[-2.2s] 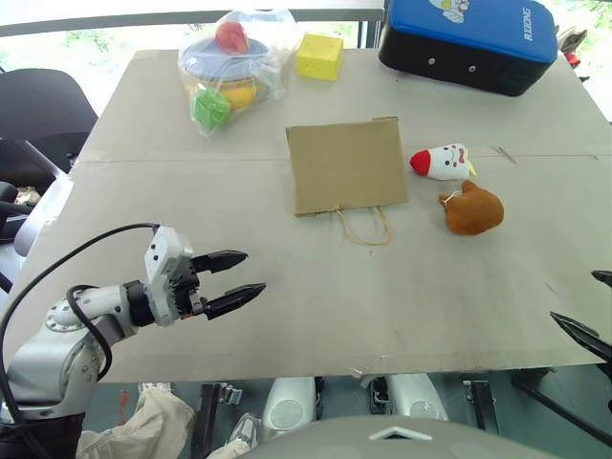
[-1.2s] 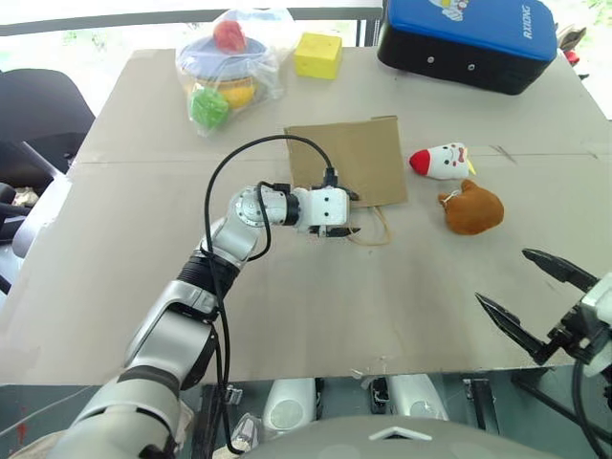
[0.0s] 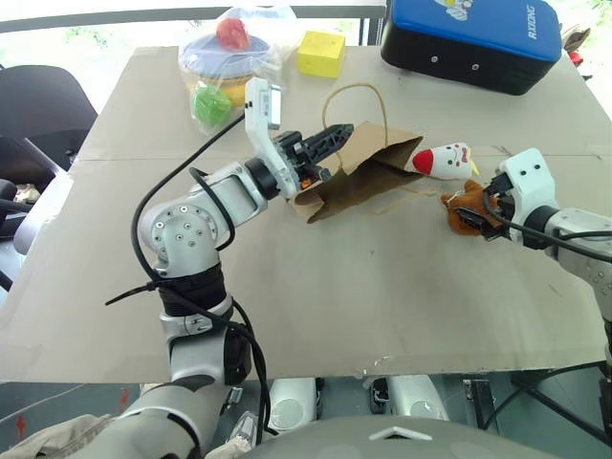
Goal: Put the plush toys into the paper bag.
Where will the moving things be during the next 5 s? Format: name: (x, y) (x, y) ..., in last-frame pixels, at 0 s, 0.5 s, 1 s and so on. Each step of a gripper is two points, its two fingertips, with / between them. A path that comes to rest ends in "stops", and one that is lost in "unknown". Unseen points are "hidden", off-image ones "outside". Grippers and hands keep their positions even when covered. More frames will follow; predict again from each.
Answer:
brown paper bag: (354, 170) (349, 167) (346, 165) (323, 182) (296, 204) (283, 204) (277, 197) (280, 198) (283, 203) (280, 211) (271, 229)
brown plush toy: (472, 208) (474, 195) (397, 145) hidden hidden hidden hidden hidden hidden hidden hidden
white and red plush toy: (443, 162) (443, 162) hidden hidden (440, 159) (440, 159) (440, 159) (417, 161) (376, 175) (338, 189) (318, 221)
left gripper: (352, 125)/(354, 128) (353, 113)/(355, 115) (362, 103)/(364, 107) (357, 114)/(359, 118) (348, 130)/(350, 134) (331, 147)/(333, 151) (325, 144)/(327, 147) (332, 133)/(334, 136) (338, 119)/(341, 123) (345, 116)/(347, 120) (336, 176)/(338, 180)
right gripper: (471, 194)/(454, 209) (475, 197)/(469, 206) (402, 149)/(397, 156) (356, 162)/(352, 173) (321, 193)/(318, 207) (351, 178)/(346, 214) (418, 152)/(411, 178) (410, 151)/(404, 171) (372, 165)/(368, 183) (337, 177)/(334, 196) (335, 191)/(336, 231)

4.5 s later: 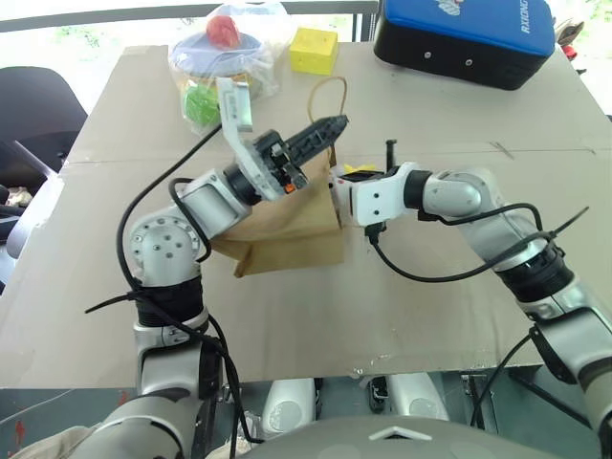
brown paper bag: (280, 211) (271, 229) (266, 236) (288, 225) (325, 208) (369, 201) (373, 206) (376, 210) (377, 203) (378, 195) (376, 191)
white and red plush toy: (338, 189) (318, 221) (308, 234) (323, 219) (351, 195) (388, 189) (392, 196) (395, 202) (391, 193) (388, 183) (385, 179)
left gripper: (345, 116)/(347, 120) (336, 176)/(338, 180) (326, 195)/(328, 197) (324, 169)/(327, 172) (328, 135)/(331, 138) (345, 118)/(348, 120) (334, 119)/(338, 135) (318, 132)/(323, 158) (323, 162)/(328, 194) (328, 193)/(334, 229) (331, 193)/(341, 229)
right gripper: (337, 177)/(334, 196) (335, 191)/(336, 231) (370, 201)/(354, 237) (389, 181)/(367, 205) (382, 144)/(370, 158) (376, 138)/(373, 143) (423, 159)/(400, 187) (468, 181)/(428, 229) (421, 201)/(397, 231) (374, 221)/(365, 234) (377, 230)/(370, 243)

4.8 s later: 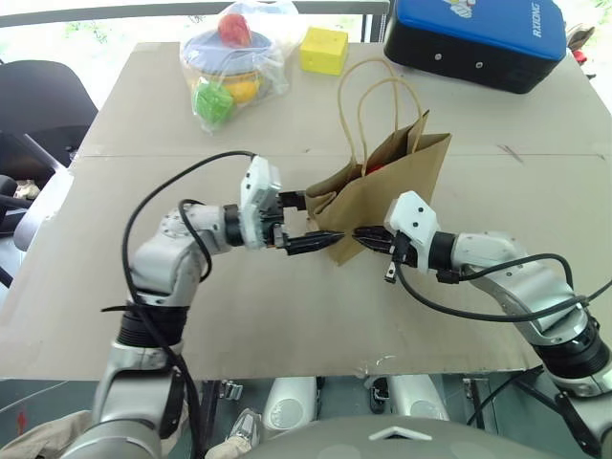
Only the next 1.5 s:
brown paper bag: (378, 191) (374, 190) (370, 188) (366, 186)
left gripper: (335, 198)/(345, 234) (325, 187)/(334, 220) (316, 175)/(323, 206) (287, 178)/(295, 204)
right gripper: (355, 229)/(352, 235) (411, 232)/(397, 254) (468, 234)/(442, 273) (522, 234)/(486, 285)

